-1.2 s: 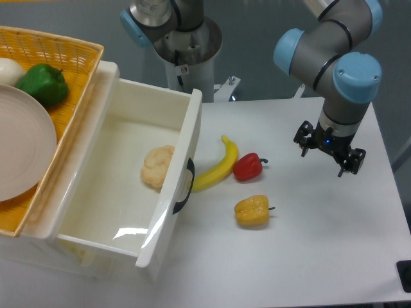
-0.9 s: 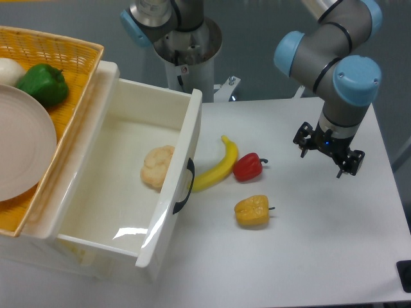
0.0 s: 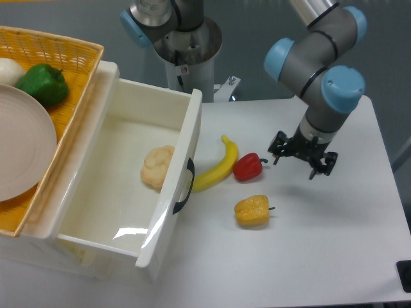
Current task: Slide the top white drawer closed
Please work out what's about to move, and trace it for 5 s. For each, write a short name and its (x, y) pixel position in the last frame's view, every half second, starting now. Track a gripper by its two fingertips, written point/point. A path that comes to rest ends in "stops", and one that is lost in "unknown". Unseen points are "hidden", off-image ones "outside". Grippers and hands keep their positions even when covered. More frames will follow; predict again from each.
top white drawer: (128, 175) (128, 175) (128, 175) (128, 175) (128, 175) (112, 169) (96, 166) (79, 163) (57, 158) (47, 156) (46, 156)
beige bread roll: (159, 167) (159, 167) (159, 167) (159, 167) (159, 167) (147, 163) (133, 161) (123, 159) hidden hidden hidden
gripper: (308, 174)/(275, 161) (272, 190)/(251, 185) (228, 199)/(225, 198) (198, 198)/(195, 197) (188, 192)/(184, 191) (174, 184)/(171, 183) (160, 183)/(156, 181) (143, 182)/(139, 180) (121, 179)/(117, 177) (109, 177)/(105, 175) (171, 184)/(134, 171)

